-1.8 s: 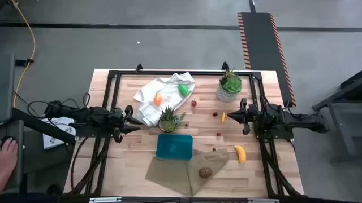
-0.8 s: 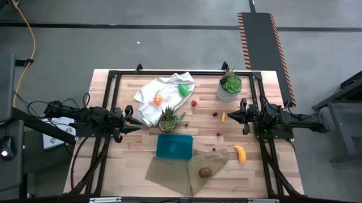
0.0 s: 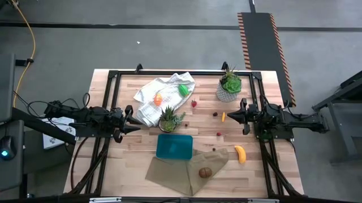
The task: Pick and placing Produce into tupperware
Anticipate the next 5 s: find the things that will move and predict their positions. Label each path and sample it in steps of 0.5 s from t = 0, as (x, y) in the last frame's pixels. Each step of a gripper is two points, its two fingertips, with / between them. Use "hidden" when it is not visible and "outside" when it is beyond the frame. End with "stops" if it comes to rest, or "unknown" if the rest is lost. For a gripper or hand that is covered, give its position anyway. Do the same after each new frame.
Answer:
robot's left gripper: (142, 125)/(141, 129) (142, 125)/(141, 129) (142, 125)/(141, 129) (142, 125)/(141, 129) (142, 125)/(141, 129) (142, 125)/(141, 129) (142, 125)/(140, 128) (141, 116)/(140, 117) stops
robot's right gripper: (227, 115)/(227, 115) (227, 115)/(227, 115) (227, 115)/(227, 115) (227, 115)/(227, 115) (227, 115)/(227, 115) (227, 115)/(227, 115) (227, 112)/(227, 112) (227, 110)/(227, 110) (232, 101)/(232, 101) (239, 107)/(239, 107) (241, 129)/(244, 128)

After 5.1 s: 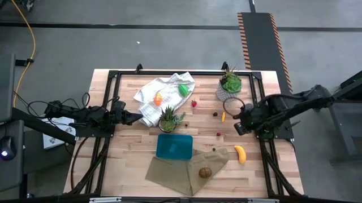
yellow toy banana: (241, 154) (241, 154) (241, 154) (241, 154) (241, 154) (241, 154) (241, 154) (240, 155) (239, 155) (231, 151) (214, 139)
robot's right gripper: (242, 132)/(246, 130) (243, 145)/(249, 143) (243, 152)/(248, 150) (240, 152)/(246, 150) (238, 153)/(244, 151) (238, 154)/(246, 151) (236, 155)/(244, 152) (237, 155)/(243, 153) (237, 156)/(242, 154) (227, 151)/(232, 148) (211, 136)/(215, 133)

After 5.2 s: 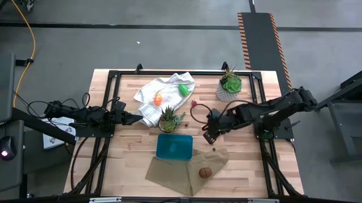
yellow toy banana: (208, 133) (194, 130) (188, 130) (186, 133) (183, 135) (177, 138) (177, 140) (178, 142) stops
robot's left gripper: (143, 118)/(142, 117) (143, 117)/(142, 117) (143, 115)/(142, 115) (136, 107)/(134, 107) (141, 116)/(141, 119) (144, 124)/(143, 128) stops
robot's right gripper: (207, 133)/(211, 129) (192, 131)/(194, 126) (186, 130)/(186, 124) (184, 134)/(185, 129) (182, 137)/(183, 132) (177, 139)/(178, 134) (180, 142)/(181, 137) (178, 144)/(180, 139) (178, 147)/(180, 142) (178, 147)/(180, 141) (178, 145)/(181, 138)

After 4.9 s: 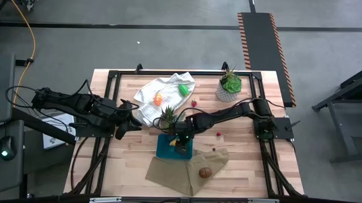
robot's left gripper: (142, 126)/(142, 129) (142, 123)/(142, 126) (140, 114)/(142, 117) (140, 108)/(142, 111) (144, 103)/(146, 105) (143, 98)/(146, 99) stops
robot's right gripper: (178, 145)/(180, 139) (181, 134)/(184, 128) (189, 121)/(194, 116) (187, 101)/(192, 98) (187, 90)/(191, 86) (187, 90)/(191, 87) (182, 87)/(186, 83) (182, 89)/(187, 84) (180, 91)/(186, 87) (181, 93)/(187, 89) (182, 95)/(188, 90)

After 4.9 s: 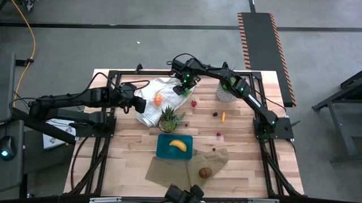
green toy vegetable: (185, 91) (185, 91) (184, 89) (184, 94) (184, 97) (186, 94) (185, 100) (184, 106) (183, 115) (176, 107) (196, 85)
robot's left gripper: (143, 98)/(146, 100) (143, 98)/(146, 100) (143, 99)/(146, 100) (144, 102)/(147, 104) (145, 105)/(147, 107) (145, 108)/(148, 110) stops
robot's right gripper: (182, 95)/(188, 90) (182, 94)/(187, 91) (181, 92)/(186, 88) (181, 94)/(185, 91) (181, 104)/(185, 99) (187, 100)/(191, 94) (192, 101)/(197, 95) (184, 117)/(188, 109) (181, 123)/(186, 115) (174, 114)/(176, 106) (194, 91)/(196, 83)

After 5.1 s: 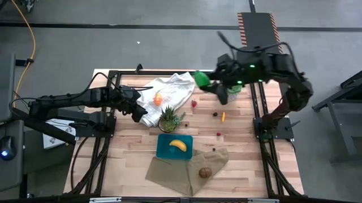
green toy vegetable: (202, 80) (191, 92) (185, 105) (183, 123) (182, 134) (181, 138) (177, 141) (176, 144) (176, 145) (173, 151) (173, 153)
robot's right gripper: (200, 88)/(202, 80) (190, 98)/(193, 90) (185, 113)/(187, 107) (183, 133)/(186, 127) (182, 141)/(185, 135) (181, 144)/(184, 138) (180, 146)/(182, 140) (179, 151)/(181, 145) (178, 153)/(180, 146) (177, 153)/(180, 145) (180, 148)/(183, 140)

